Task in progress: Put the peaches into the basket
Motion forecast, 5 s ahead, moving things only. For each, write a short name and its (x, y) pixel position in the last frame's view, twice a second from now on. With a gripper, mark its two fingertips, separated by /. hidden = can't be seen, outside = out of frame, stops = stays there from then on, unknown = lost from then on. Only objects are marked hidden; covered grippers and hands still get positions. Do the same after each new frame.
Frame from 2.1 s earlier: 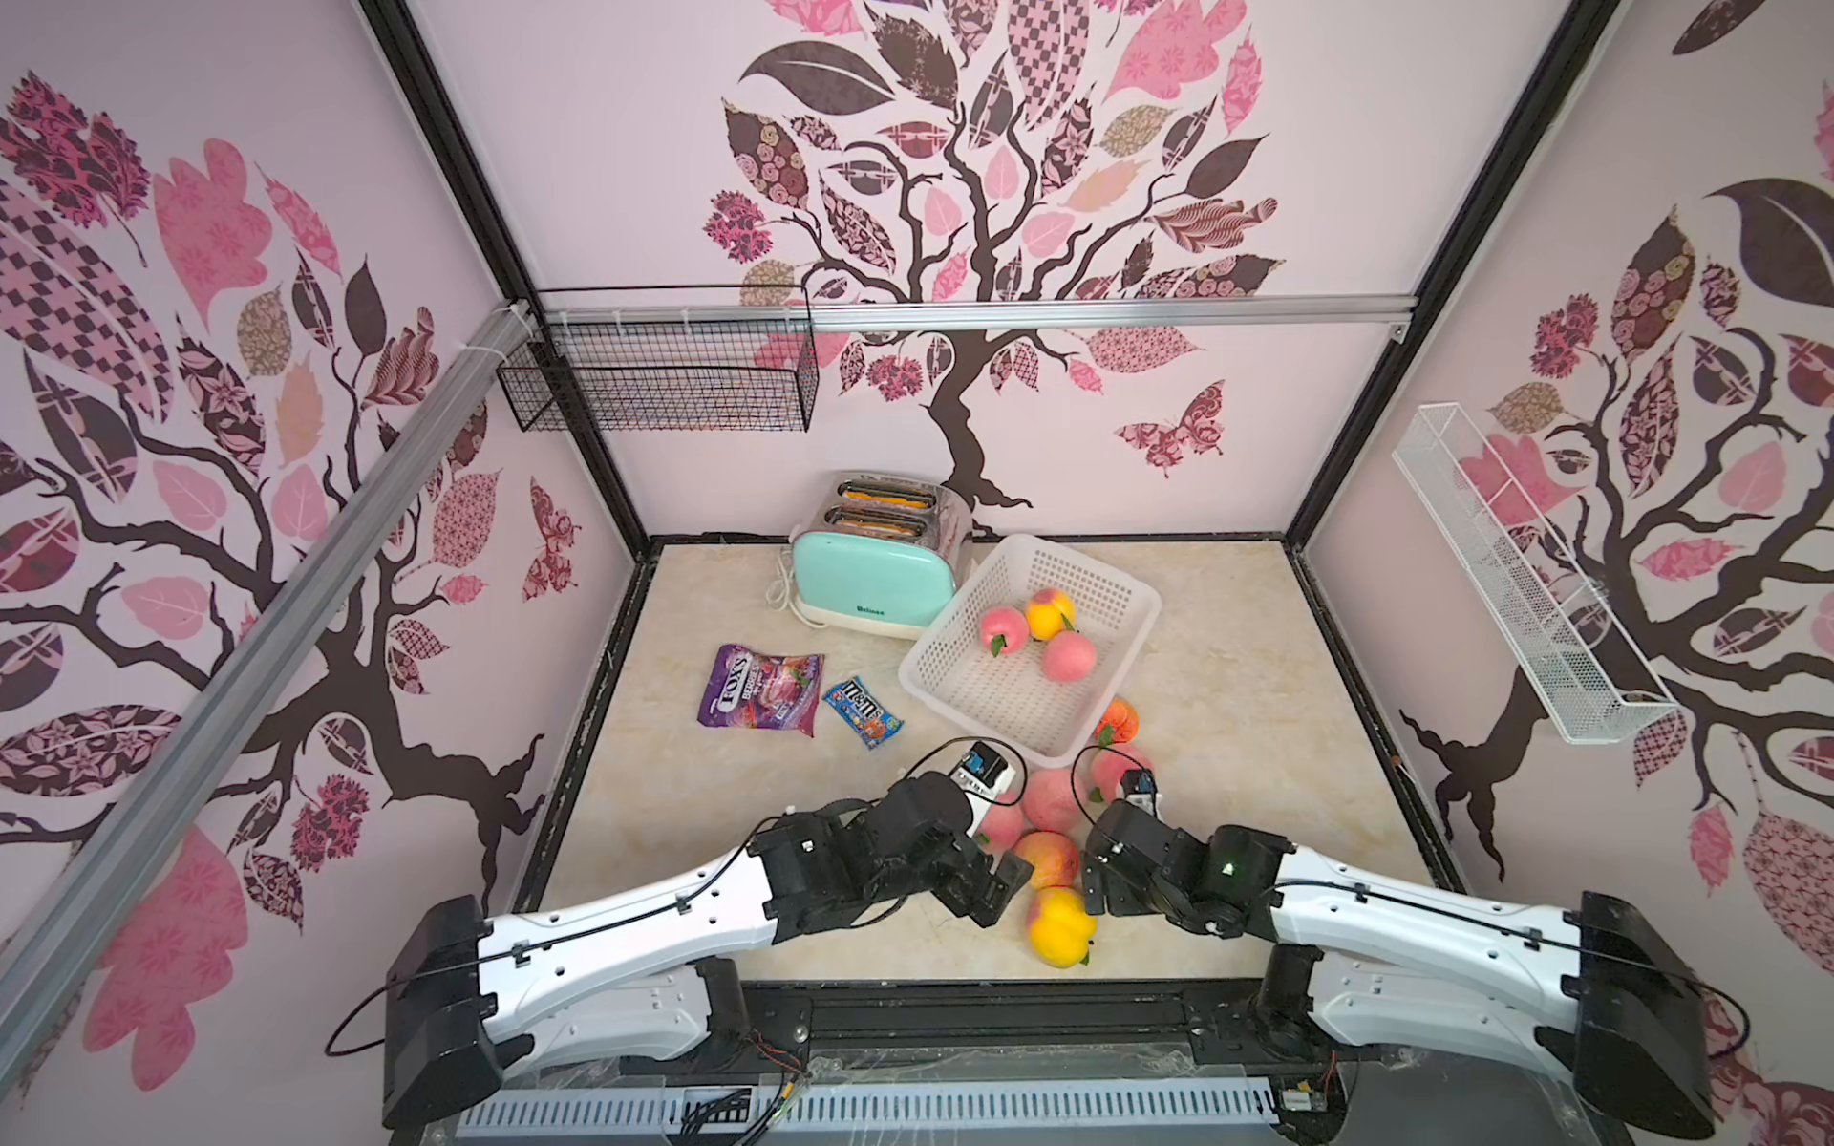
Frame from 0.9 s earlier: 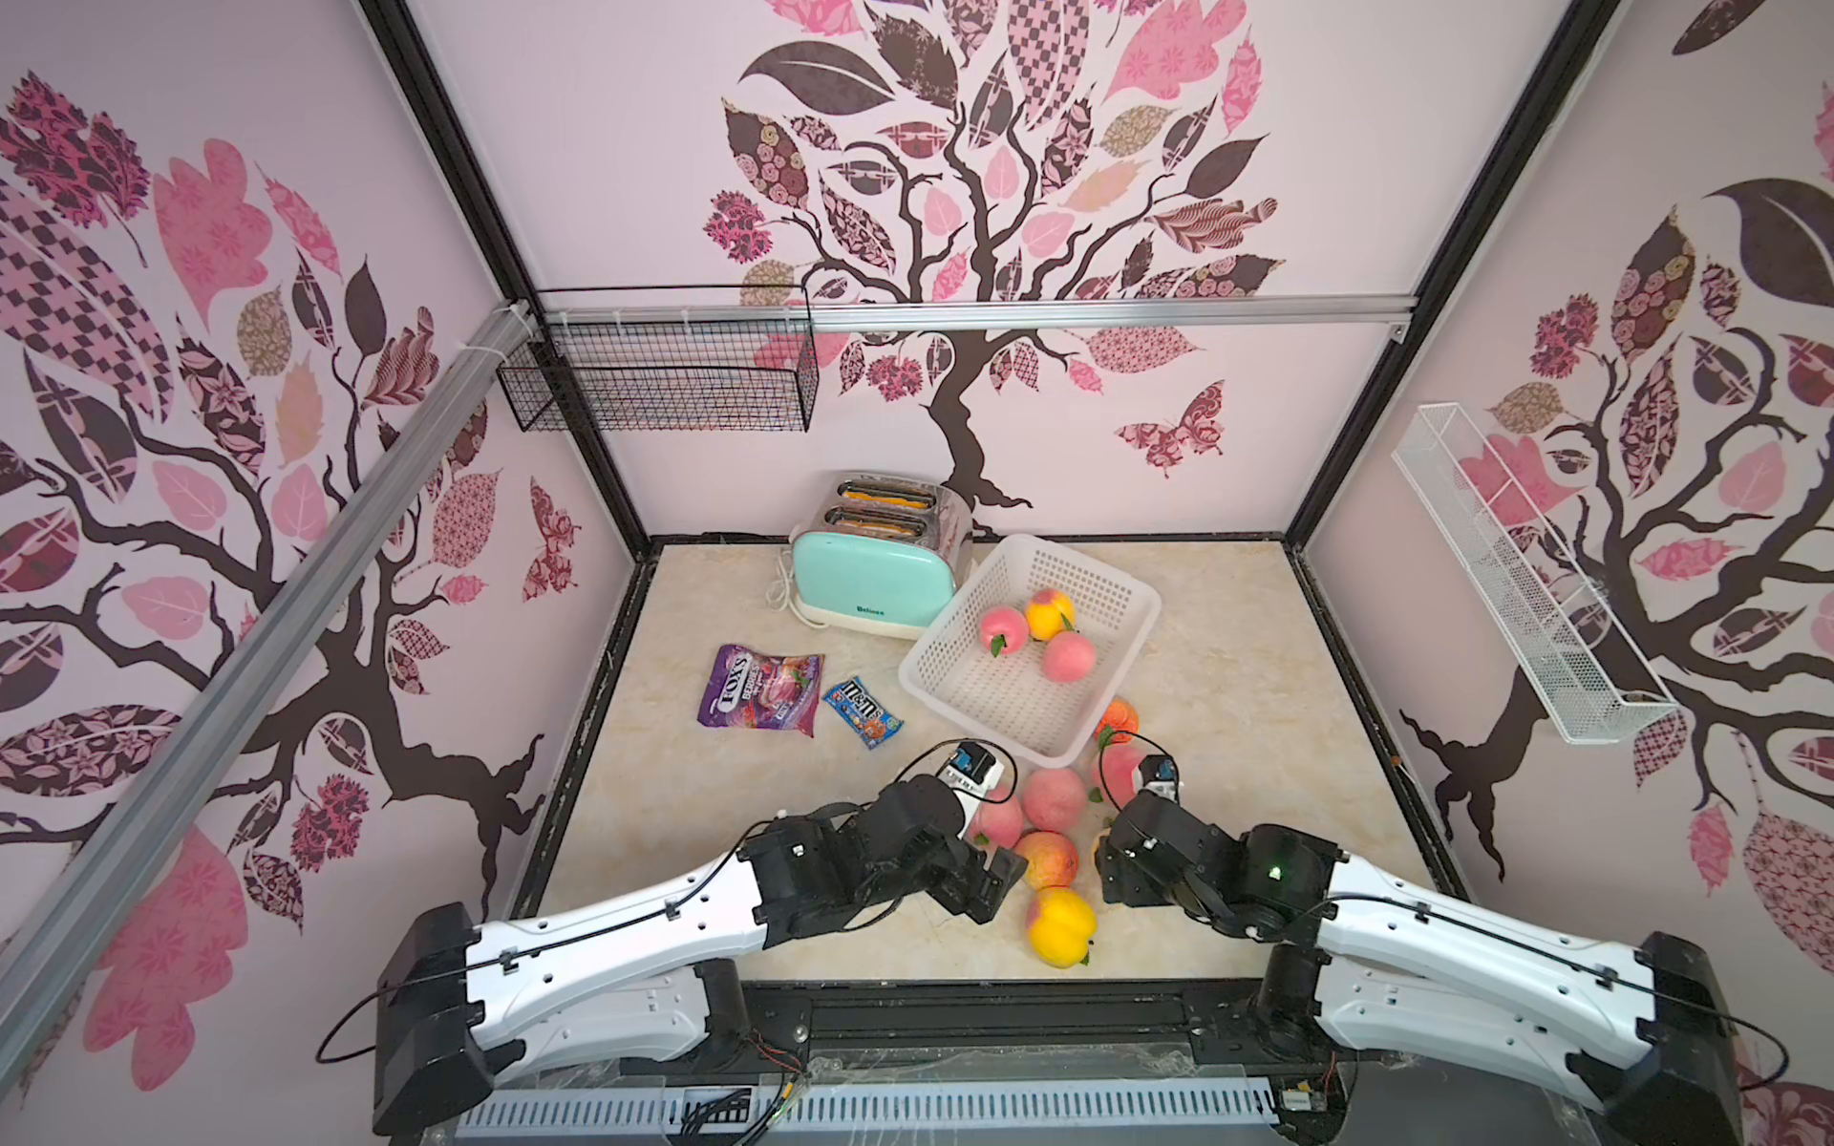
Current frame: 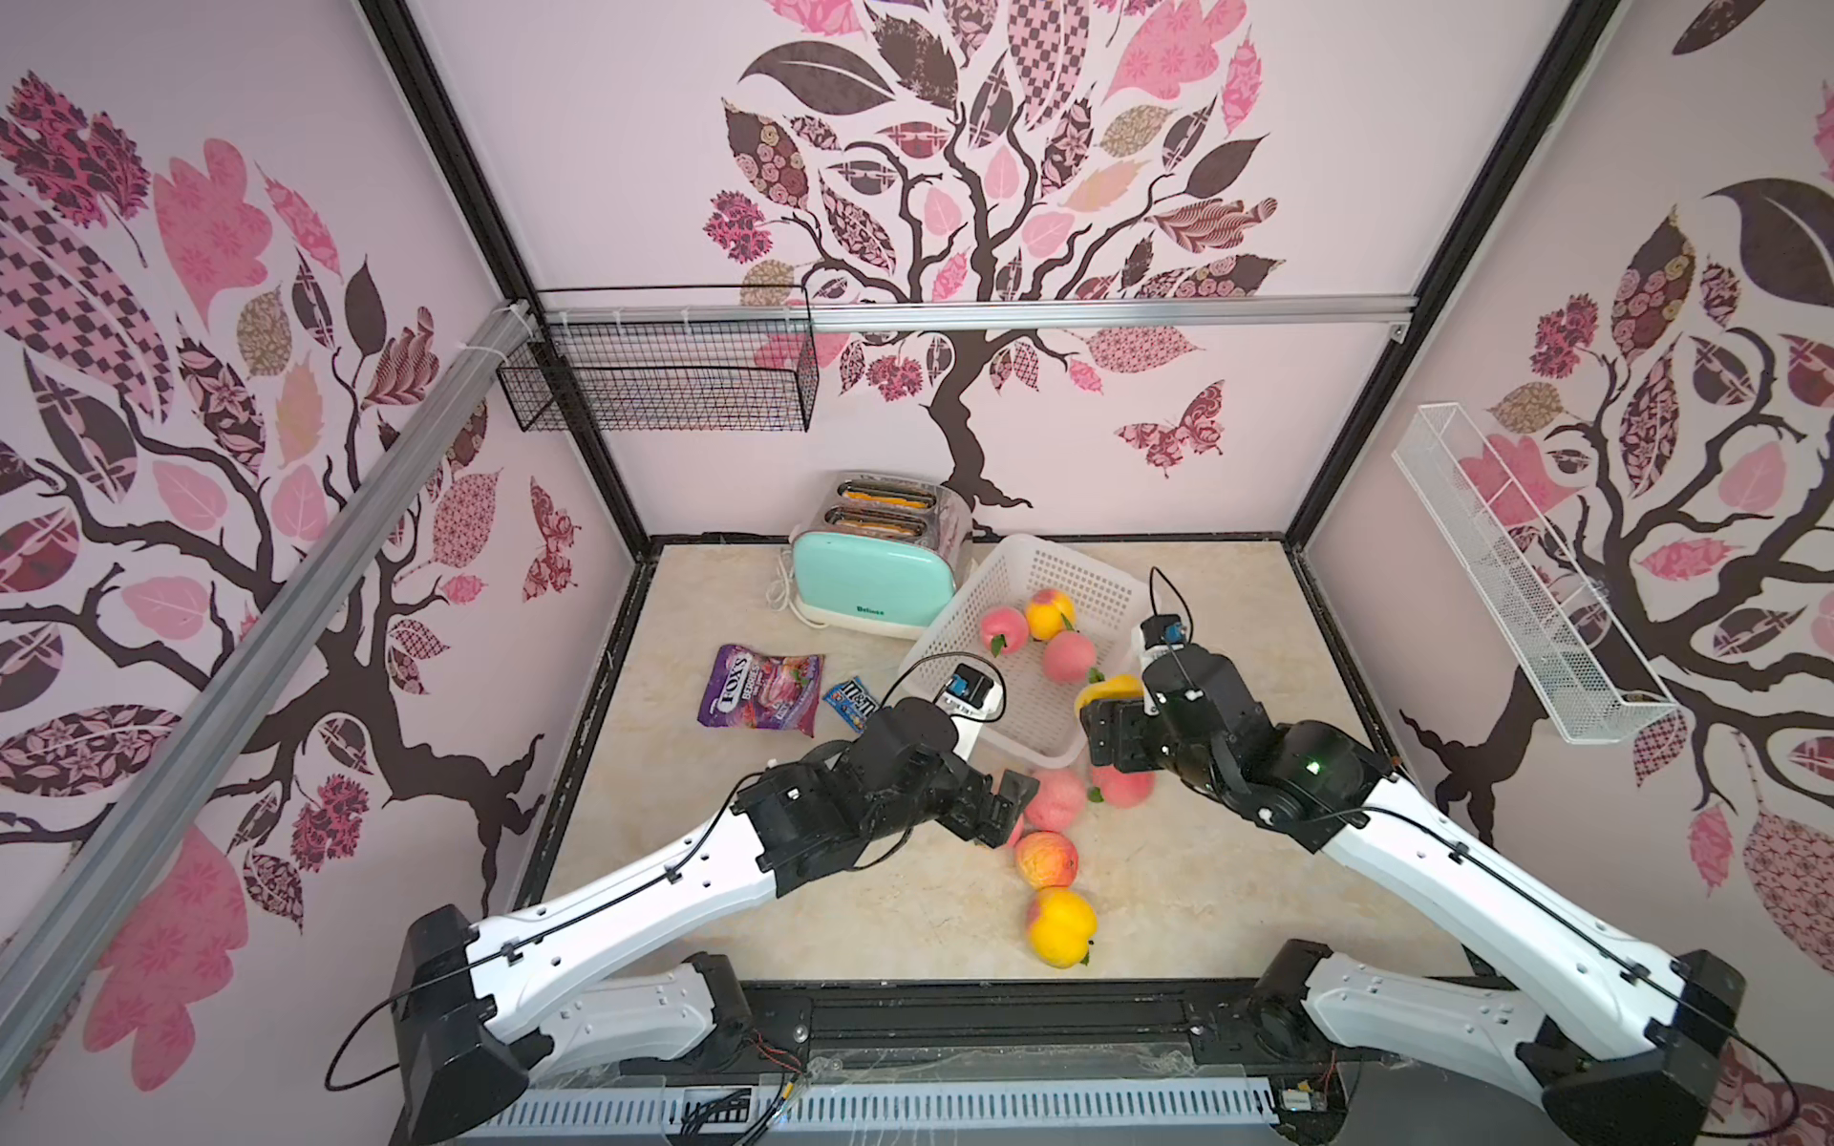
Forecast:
yellow peach: (1112, 708) (1112, 659) hidden hidden hidden hidden hidden hidden (1100, 625) (1100, 625) hidden
robot's left gripper: (969, 746)/(1037, 788) (978, 704)/(1043, 736) (980, 671)/(1044, 694) (990, 662)/(1053, 684) (994, 657)/(1058, 678) (994, 656)/(1058, 678) (996, 655)/(1060, 676) (996, 654)/(1060, 676) (996, 655)/(1060, 677) (959, 691)/(1024, 715) (943, 752)/(1009, 783)
robot's right gripper: (1081, 714)/(1149, 708) (1083, 656)/(1145, 656) (1082, 606)/(1140, 610) (1075, 589)/(1132, 591) (1074, 601)/(1131, 602) (1072, 595)/(1128, 594) (1073, 602)/(1129, 600) (1072, 609)/(1128, 607) (1071, 600)/(1131, 597) (1086, 593)/(1151, 589) (1062, 650)/(1133, 636)

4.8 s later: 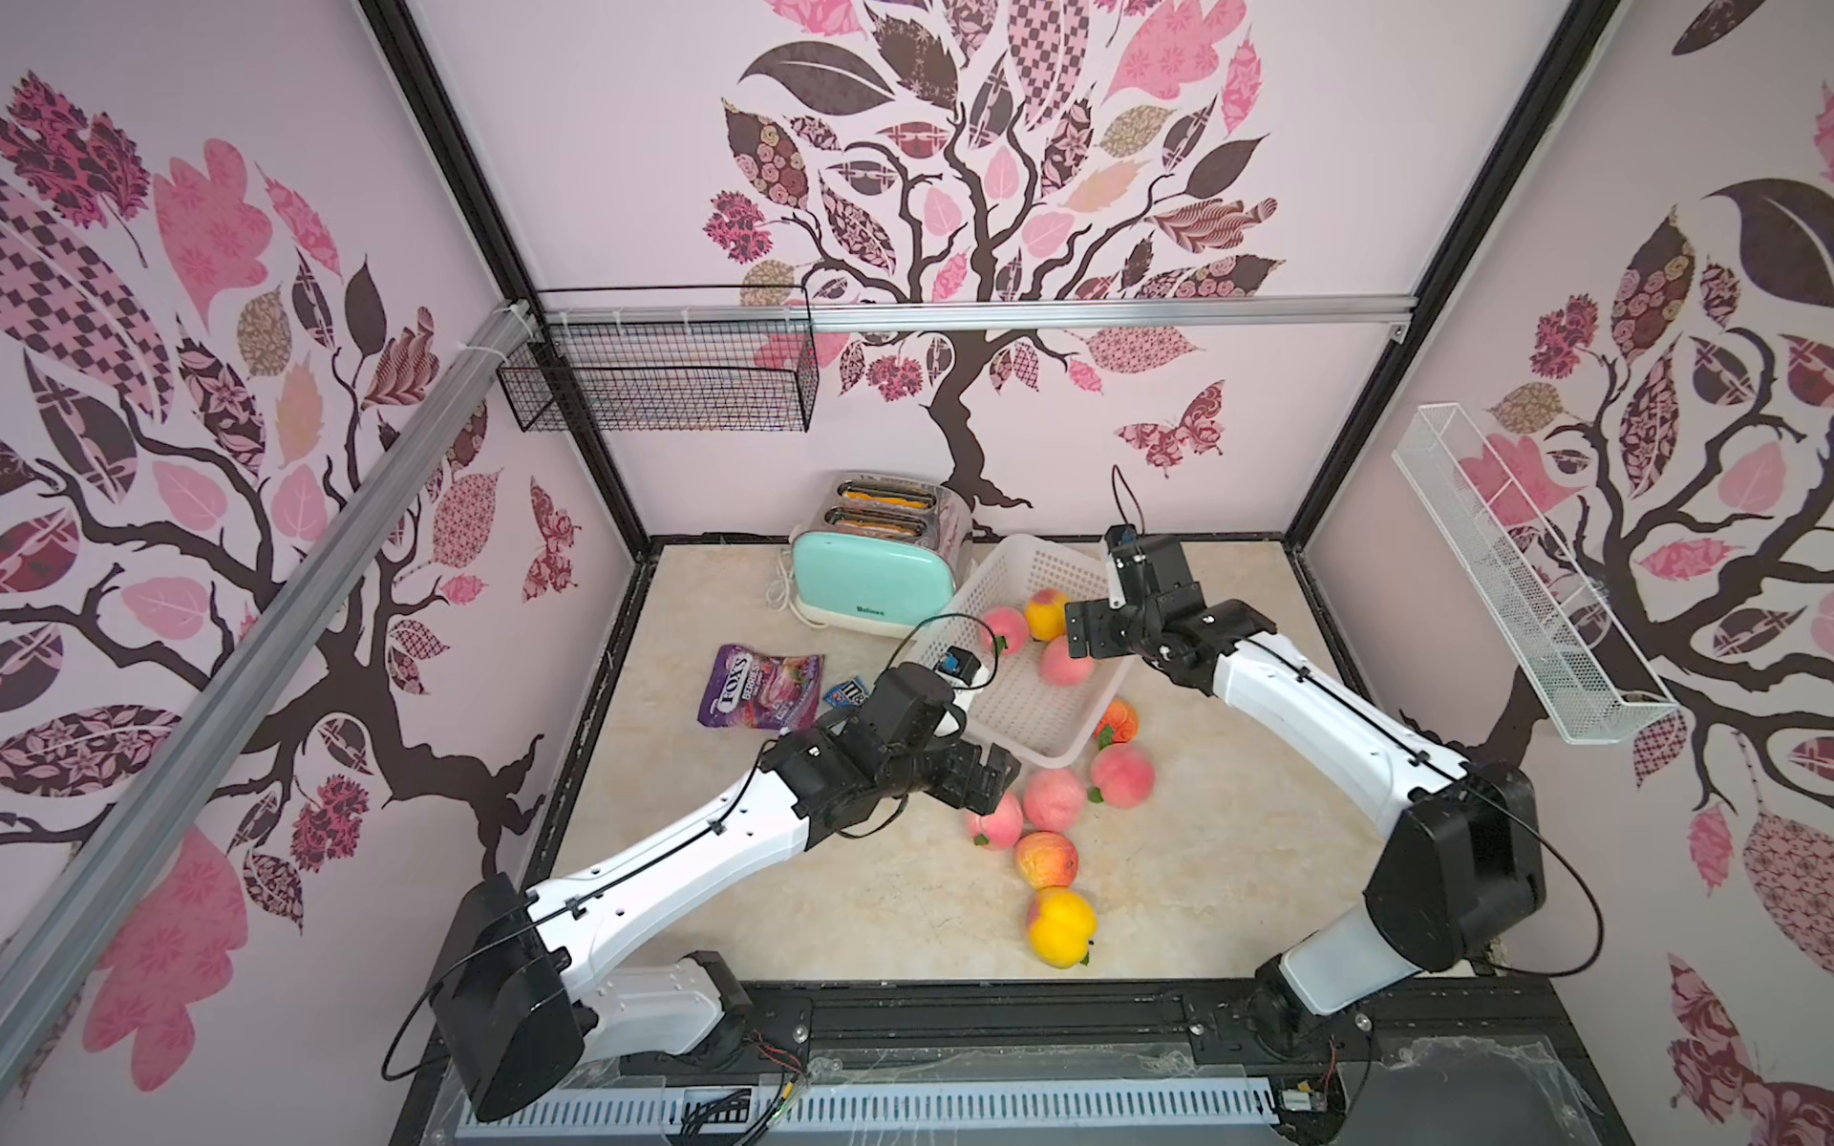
pink peach: (997, 819) (997, 819) (997, 819) (997, 819) (997, 819) (997, 819) (994, 812) (989, 802) (986, 790) (995, 740) hidden
robot's left gripper: (951, 737)/(1017, 768) (935, 771)/(1001, 799) (947, 783)/(1011, 808) (950, 796)/(1013, 819) (953, 805)/(1016, 826) (961, 804)/(1020, 824) (968, 809)/(1016, 825) (966, 801)/(1014, 818) (952, 795)/(1001, 813) (976, 735)/(1027, 756) (984, 665)/(1034, 682)
robot's right gripper: (1068, 622)/(1136, 612) (1082, 704)/(1155, 689) (1092, 778)/(1161, 763) (1083, 816)/(1143, 798) (1079, 818)/(1139, 800) (1083, 812)/(1144, 796) (1084, 810)/(1146, 795) (1088, 809)/(1149, 793) (1094, 805)/(1156, 791) (1093, 790)/(1158, 774) (1090, 765)/(1159, 744)

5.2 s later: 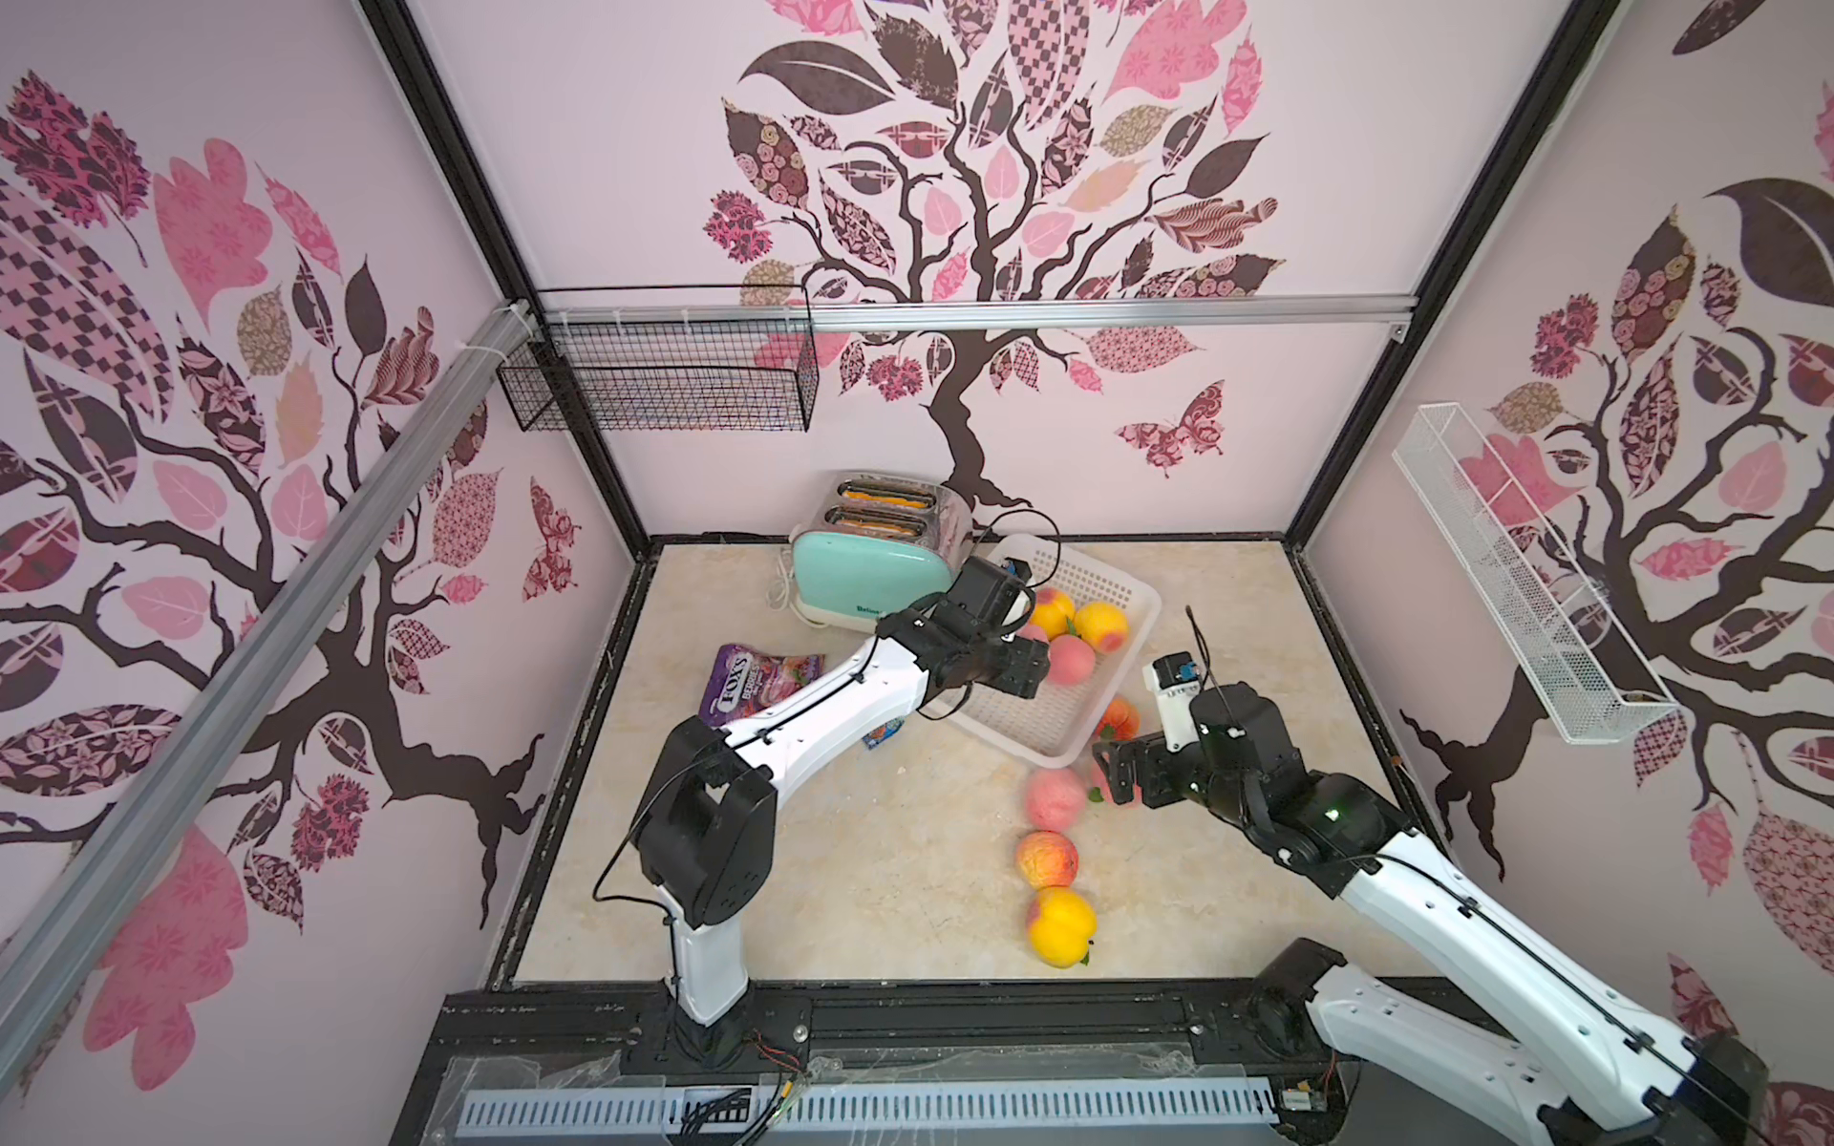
robot's left gripper: (994, 649)/(1042, 665) (998, 652)/(1044, 666) (998, 654)/(1043, 667) (998, 655)/(1043, 667) (995, 660)/(1042, 672) (991, 659)/(1045, 673) (977, 654)/(1033, 671) (977, 649)/(1037, 675) (964, 680)/(1026, 708) stops
robot's right gripper: (1095, 749)/(1164, 730) (1105, 731)/(1171, 722) (1103, 738)/(1168, 730) (1103, 736)/(1168, 728) (1104, 741)/(1169, 734) (1107, 746)/(1173, 742) (1108, 766)/(1174, 766) (1102, 770)/(1168, 773) (1097, 772)/(1162, 777) stops

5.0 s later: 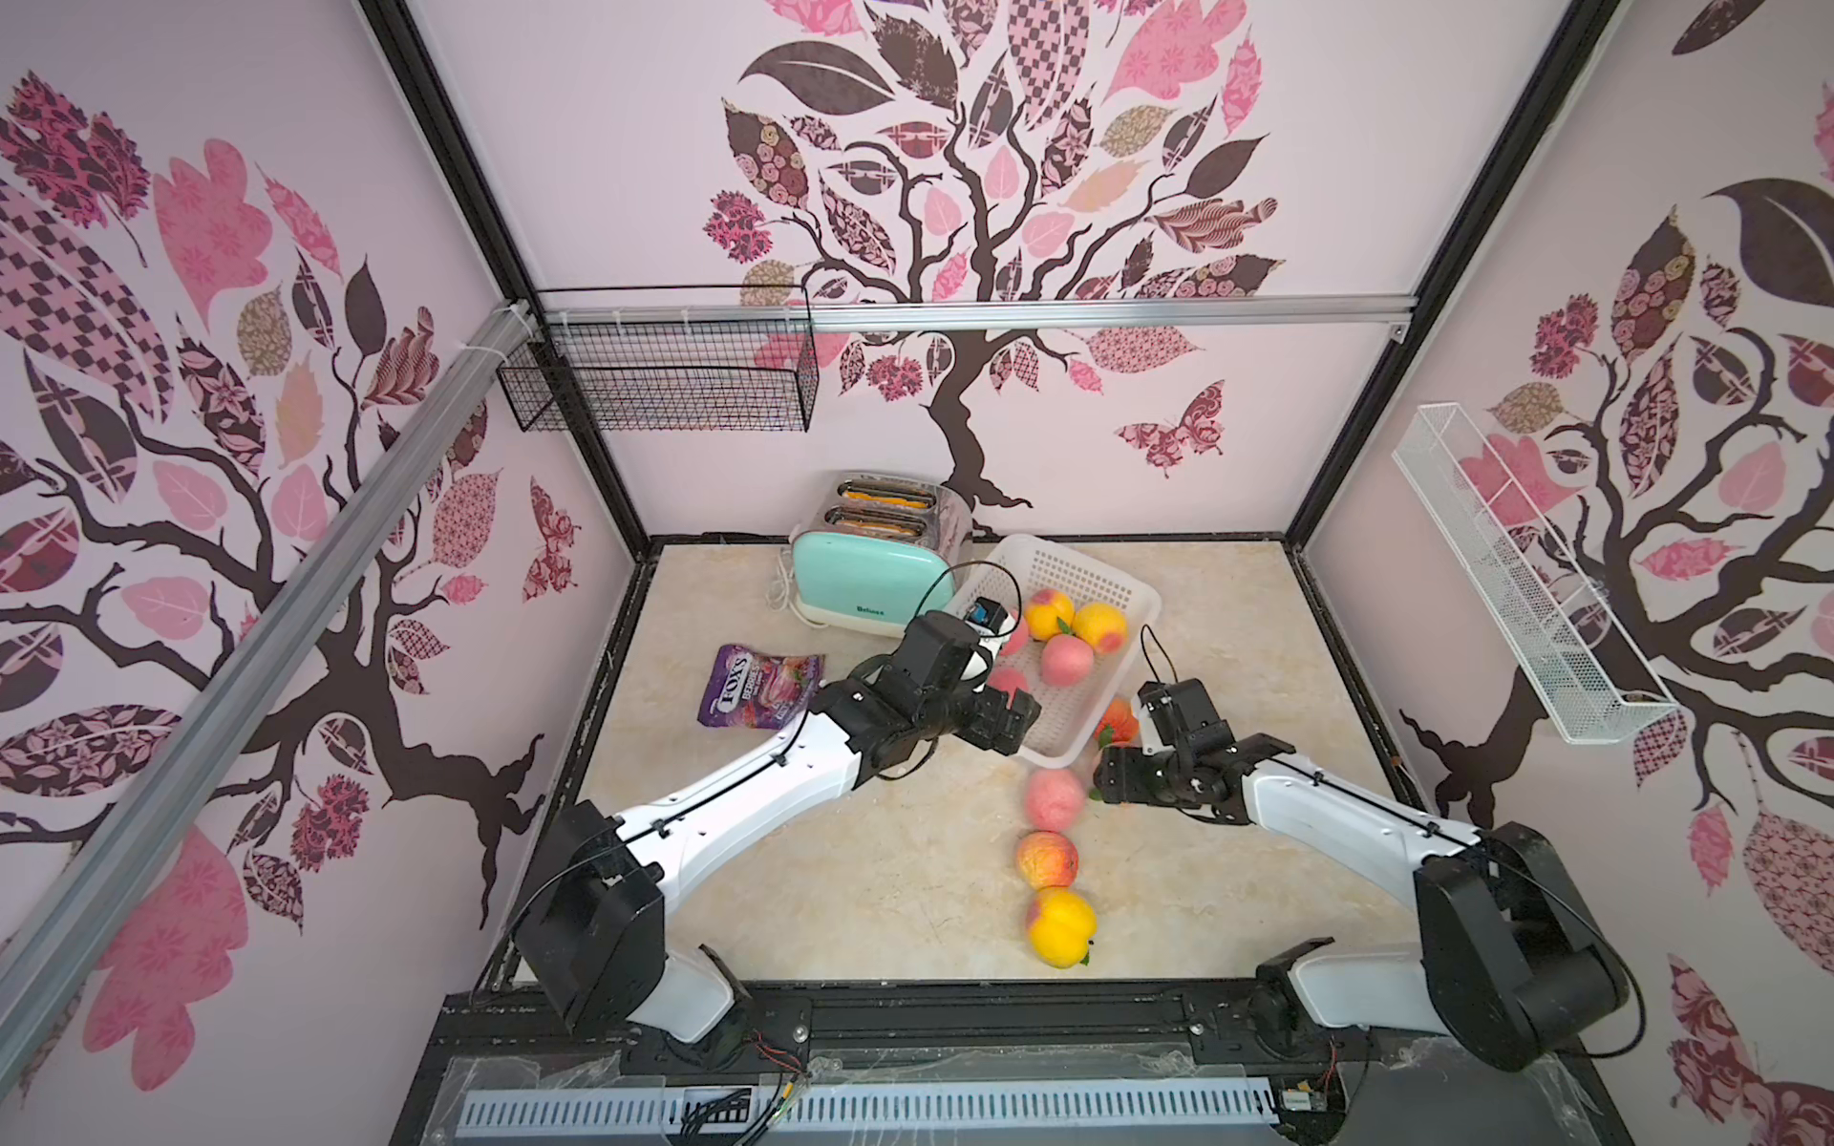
pink peach: (1123, 771) (1126, 760) (1135, 770) (1131, 764) (1108, 711) (1062, 666) (1034, 654) (1032, 650) stops
robot's left gripper: (978, 682)/(1038, 710) (978, 686)/(1039, 714) (987, 709)/(1049, 740) (981, 742)/(1048, 782) (960, 738)/(1031, 778) (942, 703)/(1013, 734) (954, 687)/(1022, 716) (958, 682)/(1026, 711) (956, 683)/(1024, 712) (943, 702)/(1011, 731) (958, 726)/(1025, 761)
robot's right gripper: (1096, 778)/(1149, 782) (1103, 763)/(1153, 767) (1114, 777)/(1163, 781) (1112, 776)/(1162, 776) (1083, 719)/(1137, 714) (1034, 670)/(1085, 660) (1011, 651)/(1061, 639) (1012, 658)/(1062, 646) (1009, 661)/(1065, 647) (1027, 640)/(1091, 627) (1078, 689)/(1146, 682)

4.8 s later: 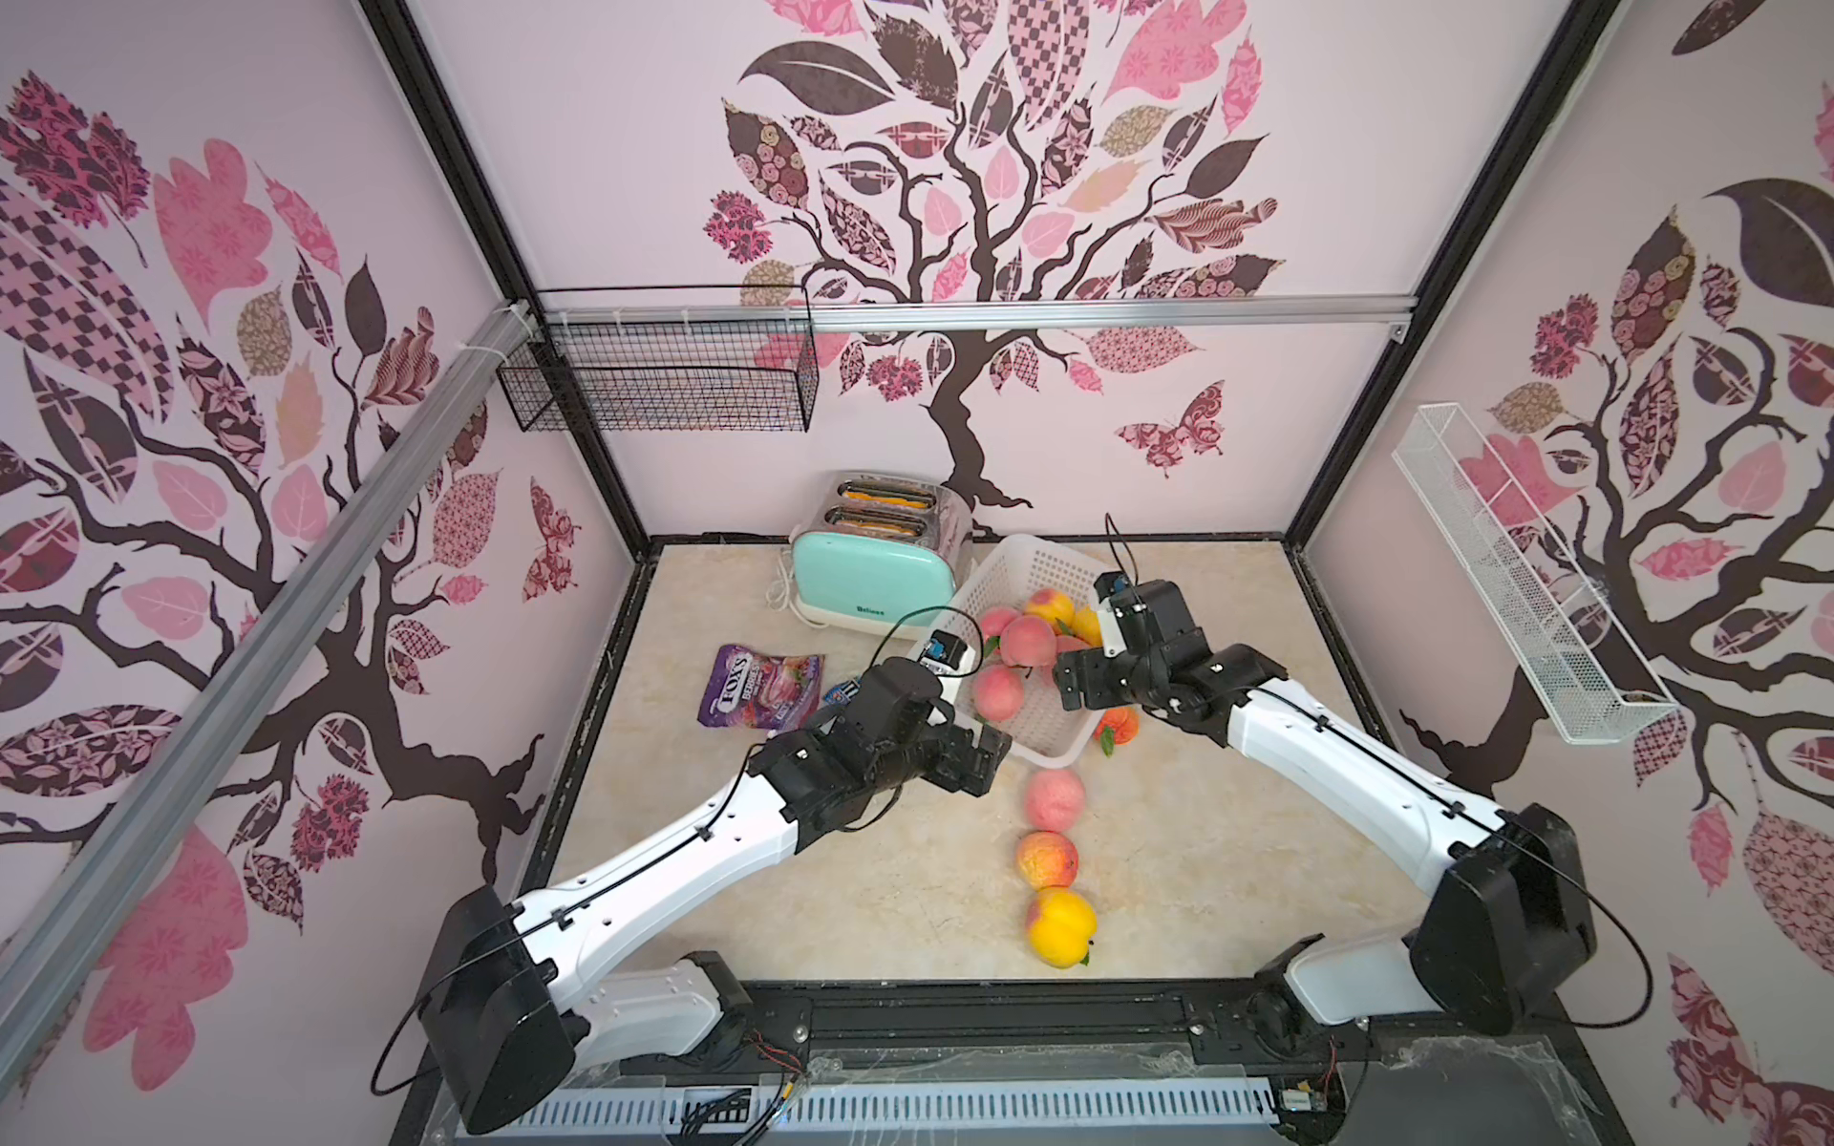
orange-red peach with leaf: (1115, 722) (1115, 722) (1115, 722) (1115, 722) (1112, 723) (1109, 725) (1109, 725) (1114, 725) (1135, 739) (1140, 701) (1090, 681)
robot's left gripper: (942, 713)/(1010, 743) (969, 736)/(1035, 772) (970, 737)/(1037, 774) (968, 736)/(1034, 772) (965, 731)/(1032, 767) (963, 729)/(1031, 765) (963, 729)/(1031, 765) (960, 728)/(1029, 764) (952, 731)/(1021, 768) (953, 732)/(1021, 770) (947, 702)/(1013, 730)
robot's right gripper: (1056, 672)/(1122, 661) (1101, 704)/(1170, 702) (1112, 722)/(1179, 727) (1101, 729)/(1164, 736) (1091, 726)/(1150, 735) (1081, 718)/(1139, 728) (1082, 716)/(1131, 725) (1087, 707)/(1128, 715) (1110, 741)/(1155, 750) (1116, 697)/(1164, 700) (1067, 667)/(1114, 664)

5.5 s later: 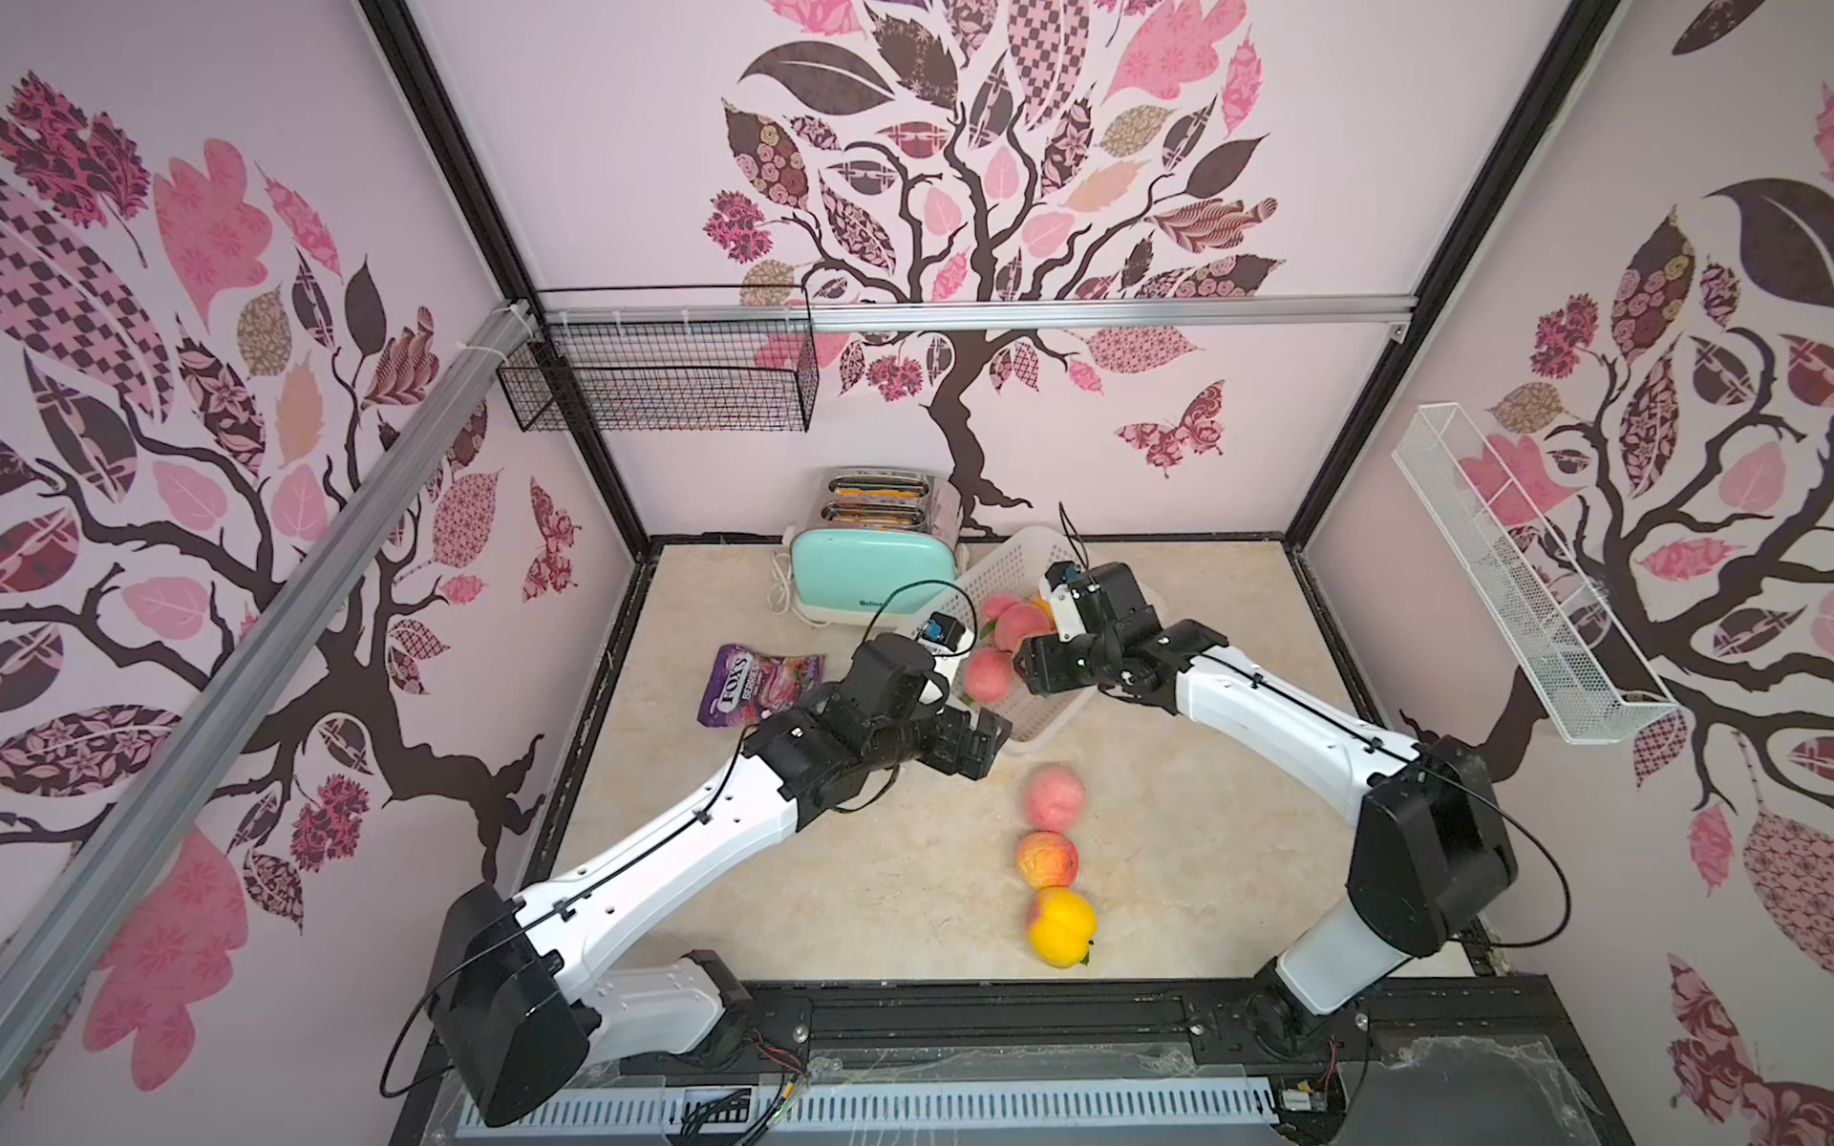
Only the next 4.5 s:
orange-red peach with leaf: (1040, 662) (1037, 680) (1035, 694) stops
robot's left gripper: (943, 701)/(1009, 729) (941, 699)/(1007, 728) (941, 699)/(1007, 727) (938, 701)/(1005, 729) (933, 728)/(1000, 759) (941, 781)/(1008, 819) (927, 821)/(993, 860) (919, 840)/(984, 877) (917, 865)/(978, 909) (921, 864)/(983, 906)
robot's right gripper: (1016, 663)/(1060, 654) (1012, 680)/(1057, 668) (1011, 687)/(1060, 672) (1009, 689)/(1063, 671) (1036, 685)/(1097, 667) (1068, 752)/(1131, 737) (1072, 822)/(1135, 807) (1055, 909)/(1119, 885) (1036, 931)/(1102, 904) (1029, 933)/(1098, 906)

